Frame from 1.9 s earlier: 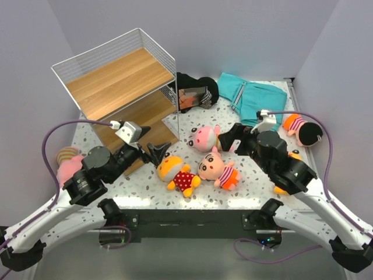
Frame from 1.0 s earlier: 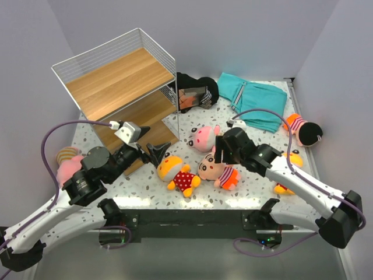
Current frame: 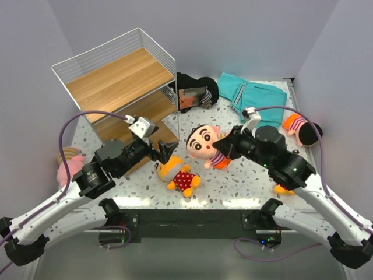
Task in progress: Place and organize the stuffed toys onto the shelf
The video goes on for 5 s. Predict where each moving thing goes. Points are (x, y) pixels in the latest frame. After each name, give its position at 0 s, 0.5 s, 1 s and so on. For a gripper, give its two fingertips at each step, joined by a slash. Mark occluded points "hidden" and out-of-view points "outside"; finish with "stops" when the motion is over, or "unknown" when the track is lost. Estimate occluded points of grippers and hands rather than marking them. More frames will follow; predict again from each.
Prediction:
boy doll with striped shirt and orange shorts: (207, 146) (203, 142) (200, 140) (189, 123) (171, 90) (147, 64) (129, 59) (121, 61) stops
robot's left gripper: (159, 127)/(177, 142) (169, 124)/(185, 140) (174, 123)/(189, 141) (173, 121)/(187, 140) (148, 114)/(163, 135) (159, 130)/(175, 149) (153, 132)/(170, 151) stops
robot's right gripper: (214, 143)/(214, 143) (209, 139)/(209, 139) (209, 138)/(209, 138) (208, 135)/(209, 135) (192, 88)/(192, 88) (157, 56)/(157, 56) (134, 58)/(134, 58) (134, 52)/(140, 53) (141, 58)/(148, 58) (199, 103)/(213, 101) (254, 111)/(266, 113)

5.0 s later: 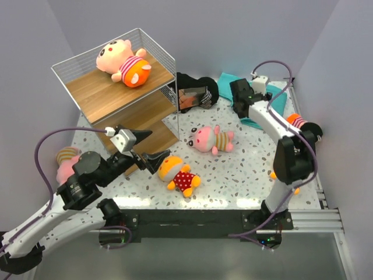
boy doll with striped shirt and orange shorts: (303, 130) (303, 130) (303, 130) (304, 131) (273, 113) (235, 109) (220, 97) (221, 112) (220, 126) (218, 127) (221, 117)
robot's left gripper: (153, 131)/(170, 149) (155, 132)/(171, 150) (156, 132)/(172, 150) (155, 132)/(172, 151) (155, 132)/(171, 151) (161, 134)/(176, 153) (167, 126)/(181, 145) (184, 113)/(198, 130) (198, 117)/(198, 117) (192, 117)/(192, 117) (191, 116)/(202, 127)
robot's right gripper: (259, 109)/(271, 112) (278, 111)/(287, 114) (286, 112)/(295, 113) (296, 117)/(296, 117) (277, 99)/(278, 100) (245, 101)/(245, 101) (240, 88)/(239, 88) (243, 103)/(243, 103) (239, 115)/(239, 115) (236, 115)/(236, 115) (239, 108)/(239, 108)

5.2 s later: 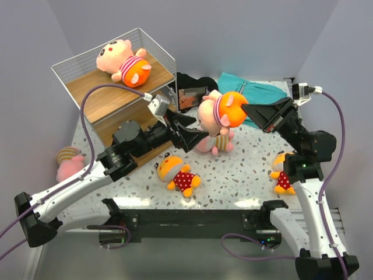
boy doll with striped shirt and orange shorts: (221, 113) (220, 116) (211, 121) (201, 127) (197, 130) (195, 131) (199, 123) (209, 108) (209, 73) (192, 39) (147, 41)
robot's left gripper: (196, 119)/(207, 132) (208, 126)/(210, 127) (196, 126)/(196, 126) (186, 135)/(186, 136) (182, 137)/(182, 137) (181, 138)/(181, 139) (179, 134)/(185, 138) (168, 127)/(185, 142) (175, 140)/(190, 155) (173, 142)/(188, 158) (175, 148)/(188, 165)
robot's right gripper: (243, 104)/(242, 104) (240, 110)/(240, 110) (244, 94)/(254, 91) (227, 106)/(234, 93) (222, 139)/(224, 120) (208, 137)/(211, 125) (215, 126)/(215, 125) (229, 112)/(229, 112) (238, 80)/(238, 80) (225, 50)/(226, 50) (186, 42)/(187, 42)

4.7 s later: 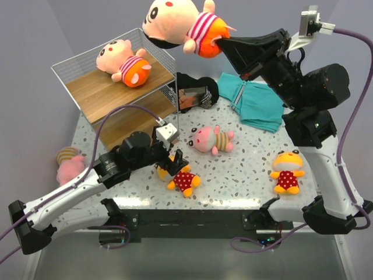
boy doll with striped shirt and orange shorts: (185, 25) (111, 56) (81, 72) (87, 65) (86, 78) stops
robot's left gripper: (174, 146)/(188, 162) (177, 152)/(190, 169) (178, 157)/(189, 174) (178, 158)/(189, 174) (178, 158)/(189, 175) (178, 158)/(189, 175) (178, 158)/(189, 175) (179, 158)/(190, 175) (180, 147)/(192, 165) (178, 149)/(190, 167) (179, 150)/(190, 169)
robot's right gripper: (219, 38)/(219, 37) (143, 64)/(143, 64) (100, 85)/(100, 85) (104, 77)/(105, 77) (100, 91)/(100, 91) (96, 97)/(103, 93) (95, 101)/(112, 91) (122, 95)/(139, 82) (221, 76)/(237, 74) (231, 117)/(242, 118) (235, 130)/(244, 133)

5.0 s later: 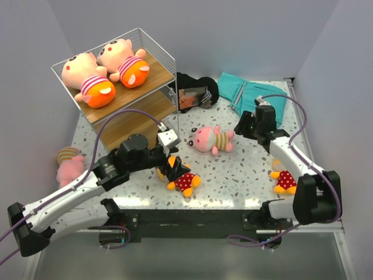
pink plush with yellow striped shirt: (212, 140) (212, 140) (212, 140) (212, 140) (212, 139) (220, 124) (215, 121) (189, 121) (163, 123) (149, 115) (145, 105)
robot's left gripper: (179, 150)/(190, 169) (179, 151)/(190, 169) (179, 151)/(190, 170) (179, 151)/(190, 169) (180, 151)/(190, 169) (183, 149)/(193, 168) (178, 117)/(190, 141) (167, 107)/(181, 131) (163, 110)/(176, 135) (156, 112)/(169, 138) (156, 115)/(169, 139)
robot's right gripper: (235, 129)/(244, 132) (228, 133)/(237, 136) (226, 133)/(234, 136) (226, 137)/(235, 139) (227, 140)/(229, 140) (236, 129)/(236, 129) (233, 128)/(233, 128) (206, 131)/(207, 131) (181, 131)/(181, 131) (166, 119)/(167, 119) (161, 112)/(161, 112)

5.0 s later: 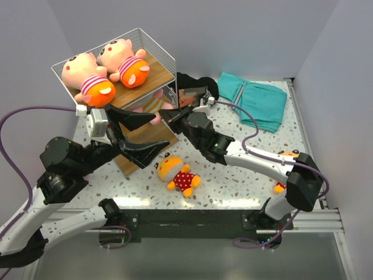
robot's left gripper: (156, 115)/(169, 139) (154, 115)/(168, 139) (153, 115)/(168, 138) (158, 119)/(174, 138) (149, 135)/(167, 149) (142, 138)/(160, 149) (135, 95)/(158, 108) (69, 47)/(107, 41) (37, 39)/(73, 24) outside/(16, 33) (4, 109)/(19, 85)
robot's right gripper: (161, 111)/(161, 111) (158, 107)/(160, 110) (157, 106)/(162, 112) (168, 114)/(174, 119) (187, 122)/(195, 124) (189, 128)/(198, 129) (189, 128)/(198, 129) (190, 129)/(199, 130) (189, 133)/(198, 133) (188, 135)/(197, 135) (189, 137)/(199, 136)

